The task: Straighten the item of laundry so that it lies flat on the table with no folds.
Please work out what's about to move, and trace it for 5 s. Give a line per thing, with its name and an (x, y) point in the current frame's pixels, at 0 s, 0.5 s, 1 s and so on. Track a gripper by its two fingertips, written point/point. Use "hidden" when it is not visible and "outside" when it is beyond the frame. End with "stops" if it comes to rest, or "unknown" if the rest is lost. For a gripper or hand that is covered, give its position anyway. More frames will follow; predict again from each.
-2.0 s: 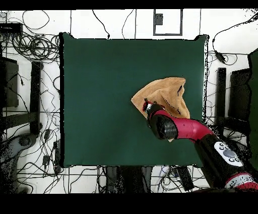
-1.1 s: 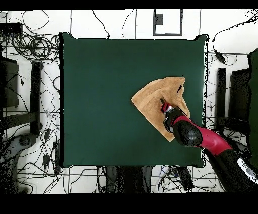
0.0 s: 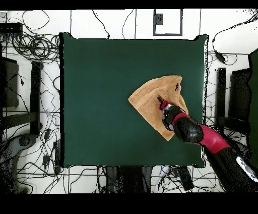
tan towel: (162, 103) (159, 102) (156, 101) (156, 101) (155, 101) (153, 100) (151, 99) (149, 98) (148, 98) (147, 97) (146, 97)
gripper: (160, 99)/(165, 102) (156, 97)/(161, 101) (154, 96)/(158, 100) (154, 96)/(158, 100) (153, 95)/(157, 99) (151, 95)/(155, 99) (148, 93)/(151, 98) (146, 93)/(150, 97) (145, 92)/(149, 97) (144, 92)/(147, 96) (143, 92)/(146, 96)

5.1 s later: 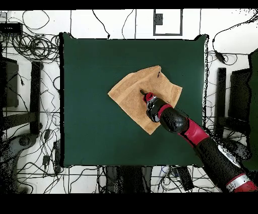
tan towel: (146, 97) (143, 97) (141, 97) (140, 97) (139, 98) (140, 97) (141, 97) stops
gripper: (143, 92)/(146, 96) (138, 91)/(142, 96) (135, 93)/(139, 97) (132, 95)/(135, 100) (131, 96)/(135, 100) (130, 96)/(136, 98) (145, 91)/(152, 93) (159, 89)/(166, 90) (167, 86)/(174, 88) (173, 90)/(179, 93) (173, 90)/(179, 93)

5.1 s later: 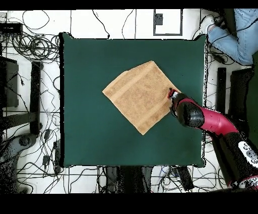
gripper: (173, 90)/(179, 93) (170, 94)/(177, 97) (171, 102)/(177, 105) (175, 105)/(182, 107) (174, 95)/(182, 95) (177, 90)/(186, 90) (194, 93)/(202, 95) (186, 90)/(193, 92) (179, 84)/(186, 86) (175, 88)/(181, 91) (175, 87)/(181, 91)

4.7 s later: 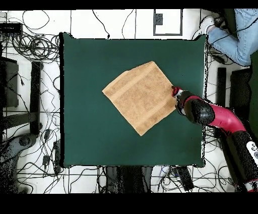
tan towel: (142, 97) (142, 97) (140, 97) (138, 98) stops
gripper: (175, 88)/(181, 91) (176, 87)/(181, 90) (167, 85)/(172, 89) (154, 83)/(159, 86) (147, 82)/(152, 85) (147, 78)/(153, 80) (146, 77)/(153, 77) (150, 78)/(157, 79) (152, 79)/(159, 80) (152, 76)/(159, 77) (146, 69)/(153, 70)

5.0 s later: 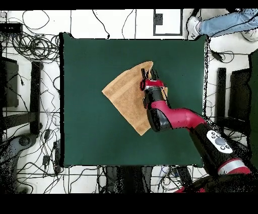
tan towel: (136, 97) (136, 97) (136, 97) (137, 97) (137, 96) (137, 96) (140, 94) (142, 92) stops
gripper: (145, 69)/(152, 69) (143, 70)/(150, 70) (147, 74)/(154, 75) (149, 78)/(154, 79) (148, 77)/(153, 79) (147, 78)/(154, 79) (160, 77)/(168, 76) (178, 74)/(185, 75) (185, 79)/(190, 83) (185, 78)/(191, 82) (187, 76)/(191, 81)

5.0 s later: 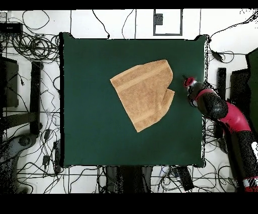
tan towel: (144, 92) (144, 92) (142, 93) (139, 93) (136, 93) (136, 91) (136, 90) (137, 89) (136, 91) (138, 95) (139, 95)
gripper: (186, 76)/(191, 81) (188, 71)/(190, 76) (170, 65)/(172, 69) (145, 63)/(146, 67) (141, 60)/(142, 64) (141, 52)/(143, 55) (139, 53)/(143, 53) (144, 52)/(149, 52) (136, 69)/(141, 69) (143, 78)/(148, 78) (166, 83)/(172, 83)

